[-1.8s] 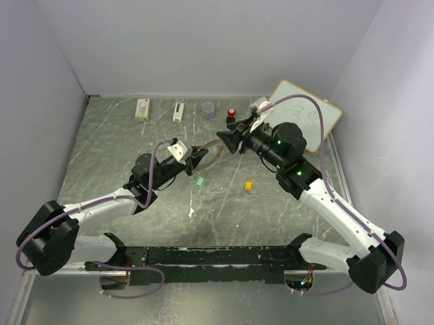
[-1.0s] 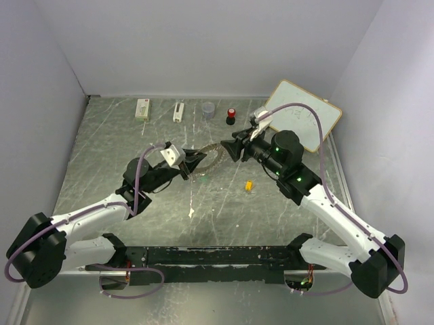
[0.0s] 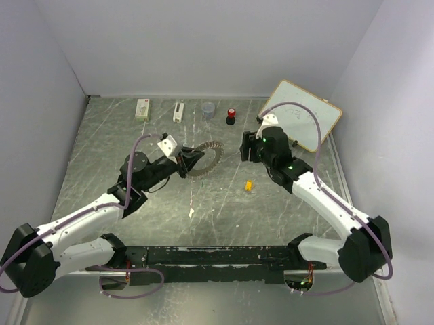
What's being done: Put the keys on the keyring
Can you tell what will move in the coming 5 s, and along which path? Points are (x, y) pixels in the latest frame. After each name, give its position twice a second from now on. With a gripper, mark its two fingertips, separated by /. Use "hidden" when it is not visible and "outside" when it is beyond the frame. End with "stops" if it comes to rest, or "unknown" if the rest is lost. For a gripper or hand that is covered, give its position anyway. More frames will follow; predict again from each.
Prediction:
key with yellow tag: (248, 186) (248, 187) hidden hidden hidden (246, 188) hidden hidden (229, 153) (225, 154) (223, 154)
robot's right gripper: (241, 148)/(256, 146) (243, 178)/(254, 177) (241, 185)/(250, 184) (243, 186)/(248, 185) (245, 186)/(246, 186) (247, 177)/(248, 176) (247, 156)/(248, 156) (236, 148)/(236, 148) (232, 148)/(232, 147) (227, 145)/(228, 144) (221, 148)/(222, 147)

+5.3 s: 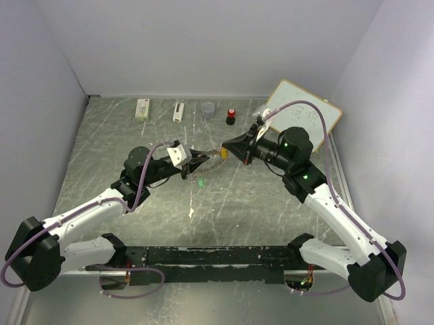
key with green tag: (201, 182) (201, 180) (199, 179) hidden hidden hidden hidden (203, 173) (203, 174) (203, 175) (207, 176)
robot's left gripper: (209, 154)/(209, 156) (208, 153)/(209, 155) (208, 153)/(208, 154) (206, 151)/(207, 153) (206, 149)/(207, 151) (205, 151)/(206, 152) (204, 149)/(205, 150) stops
robot's right gripper: (222, 144)/(223, 143) (223, 145)/(223, 145) (224, 146)/(225, 145) (226, 145)/(226, 145) (227, 144)/(228, 144) (228, 135)/(229, 134) (222, 156)/(232, 148) (223, 171)/(233, 160) (218, 172)/(228, 157) (222, 167)/(231, 154) (212, 164)/(221, 153)

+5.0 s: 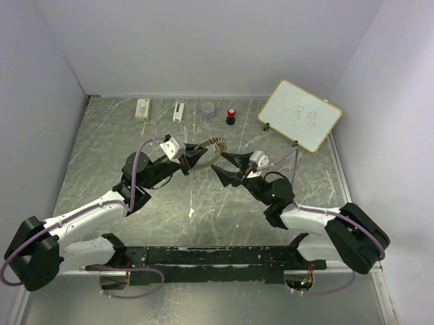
large metal keyring disc with small rings: (208, 154) (208, 154) (208, 153) (207, 153) (208, 153) (208, 153) (207, 153) (205, 154) (206, 154) (210, 155) (209, 164)
key with green tag: (207, 176) (206, 176) (204, 175) (204, 175) (206, 175) (207, 175) (205, 175) (202, 176) (199, 178) hidden hidden
key with yellow tag: (218, 150) (218, 150) (216, 148) (217, 148) (217, 148) (219, 146) (219, 145) (219, 145) (218, 145) (214, 141) (216, 146)
robot's left gripper: (205, 146)/(207, 147) (205, 146)/(206, 147) (205, 145)/(206, 146) (205, 145)/(207, 146) (206, 145)/(207, 146) (205, 145)/(207, 146) (203, 144)/(204, 145) (201, 144)/(202, 146) (194, 144)/(202, 151) (183, 141)/(198, 154) (193, 143)/(204, 157)
robot's right gripper: (212, 164)/(221, 153) (212, 159)/(221, 150) (210, 155)/(217, 149) (209, 154)/(215, 148) (210, 152)/(214, 148) (214, 147)/(215, 146) (217, 146)/(218, 145) (216, 146)/(217, 145) (217, 145)/(218, 144) (215, 147)/(216, 146) (219, 151)/(220, 150)

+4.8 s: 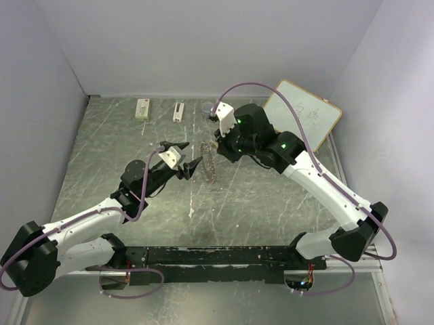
large metal keyring disc with small rings: (208, 162) (211, 167) (214, 168) (217, 169) (215, 172) (212, 172) (217, 173) (220, 175) (216, 171) (218, 164) (218, 149)
key with yellow tag: (216, 144) (216, 149) (218, 151) (220, 154) (220, 154) (221, 155) (221, 155) (221, 154) (222, 148) (223, 137) (220, 123)
robot's left gripper: (189, 143)/(202, 156) (202, 142)/(211, 158) (217, 142)/(219, 153) (217, 150)/(216, 160) (218, 152)/(217, 160) (219, 154)/(219, 157) (220, 158)/(220, 158) (222, 157)/(222, 157) (222, 152)/(222, 152) (220, 142)/(220, 142) (219, 131)/(219, 131)
robot's right gripper: (218, 151)/(219, 150) (221, 155)/(221, 154) (223, 156)/(224, 155) (223, 157)/(224, 156) (223, 157)/(224, 156) (223, 158)/(224, 157) (225, 159)/(225, 158) (224, 157)/(228, 153) (230, 144)/(248, 129) (230, 141)/(249, 127) (221, 134)/(239, 119)

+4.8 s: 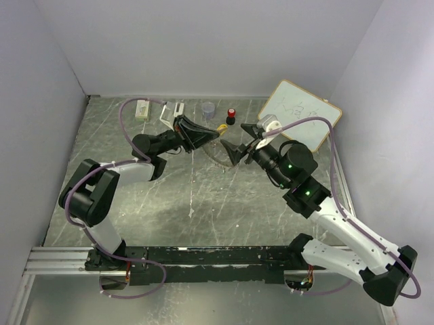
large metal keyring disc with small rings: (220, 153) (215, 141) (210, 129) (204, 123) (202, 118) (203, 126) (209, 127) (216, 124) (214, 130) stops
key with green tag: hidden hidden (207, 148) (209, 148) (211, 134) (210, 152) (209, 149) (218, 139) (212, 157) (211, 162) hidden
key with yellow tag: (221, 129) (217, 112) (213, 96) (201, 86) (200, 85) (205, 87) (210, 90) (214, 91) (215, 91) (216, 91) (219, 93)
robot's left gripper: (218, 134)/(218, 134) (219, 119)/(219, 119) (212, 103)/(212, 103) (200, 93)/(200, 93) (200, 92)/(200, 92) (205, 95)/(205, 95) (210, 99)/(210, 99) (215, 101)/(215, 101) stops
robot's right gripper: (222, 139)/(240, 124) (226, 120)/(244, 105) (229, 101)/(246, 88) (219, 97)/(230, 84) (214, 102)/(219, 86) (211, 101)/(214, 87) (208, 99)/(211, 86) (208, 97)/(209, 86) (208, 96)/(208, 91) (209, 94)/(209, 92) (212, 96)/(212, 95)

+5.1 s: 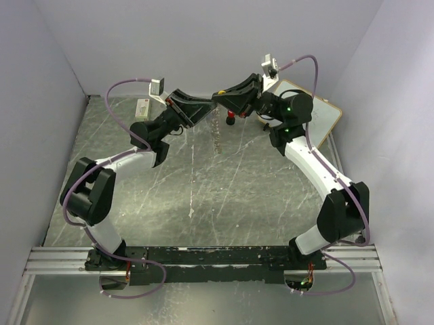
large metal keyring disc with small rings: (216, 130) (221, 132) (226, 136) (232, 137) (234, 139) (225, 144) (227, 147) (224, 148) (224, 149) (224, 148) (227, 155)
key with green tag: hidden (215, 158) (216, 161) hidden hidden hidden (227, 164) (220, 166) (218, 165) (220, 163) (225, 178)
key with yellow tag: (220, 93) (227, 96) (236, 100) (237, 103) (236, 105) (233, 113) (230, 117) stops
robot's left gripper: (217, 102)/(216, 104) (208, 110)/(208, 114) (205, 112)/(208, 120) (219, 123)/(224, 132) (215, 119)/(221, 129) (205, 115)/(212, 127) (212, 118)/(216, 131) (218, 124)/(219, 138) (219, 120)/(220, 133) (224, 124)/(224, 135) (229, 133)/(229, 136)
robot's right gripper: (213, 96)/(213, 95) (218, 98)/(219, 97) (229, 100)/(230, 99) (230, 104)/(231, 103) (229, 106)/(230, 105) (226, 115)/(226, 114) (222, 120)/(223, 118) (221, 120)/(222, 119) stops

